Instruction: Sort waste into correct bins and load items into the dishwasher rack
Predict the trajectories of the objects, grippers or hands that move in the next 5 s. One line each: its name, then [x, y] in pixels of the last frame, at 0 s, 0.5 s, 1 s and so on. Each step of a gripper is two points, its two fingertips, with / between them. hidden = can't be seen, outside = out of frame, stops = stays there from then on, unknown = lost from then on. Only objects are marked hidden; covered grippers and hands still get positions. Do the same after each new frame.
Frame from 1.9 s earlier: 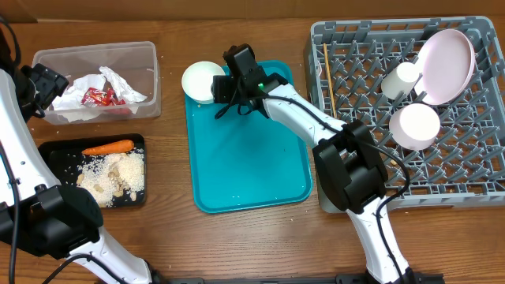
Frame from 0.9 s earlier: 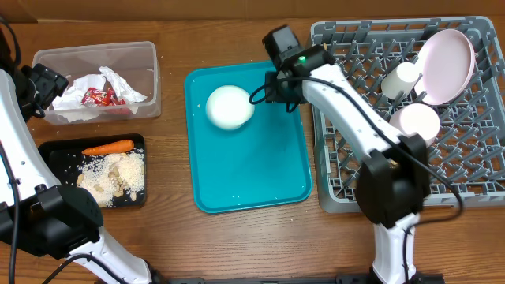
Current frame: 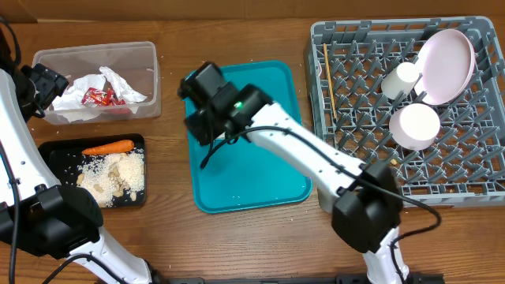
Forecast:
white bowl: [218, 119] hidden [234, 125] [273, 97] [338, 50] [335, 50] [343, 55] [365, 72] stops
robot's right gripper: [193, 130]/[209, 118] [205, 141]/[216, 129] [212, 134]/[213, 133] [266, 73]/[266, 73] [353, 29]/[353, 29] [337, 39]/[337, 39] [356, 36]/[357, 38] [386, 54]/[387, 55] [400, 35]/[403, 37] [363, 64]/[364, 65] [392, 76]/[393, 76]

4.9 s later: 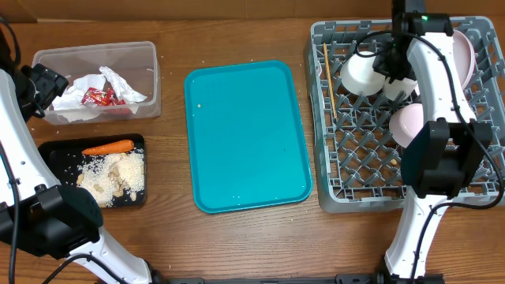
robot's right gripper: [392, 73]/[392, 73] [385, 71]/[385, 71] [366, 114]/[367, 114] [317, 172]/[359, 180] [299, 154]/[338, 156] [292, 142]/[329, 133] [329, 164]/[363, 150] [353, 163]/[394, 153] [369, 158]/[410, 158] stops

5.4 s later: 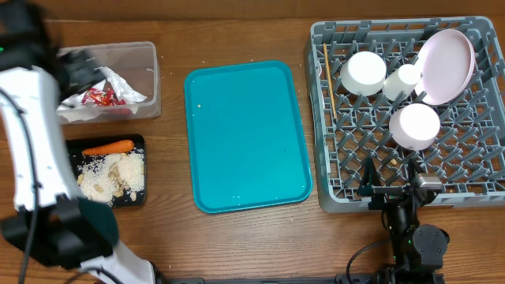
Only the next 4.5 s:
robot's left gripper: [59, 104]/[97, 78] [116, 118]/[159, 111] [132, 160]/[173, 158] [136, 167]/[178, 167] stops

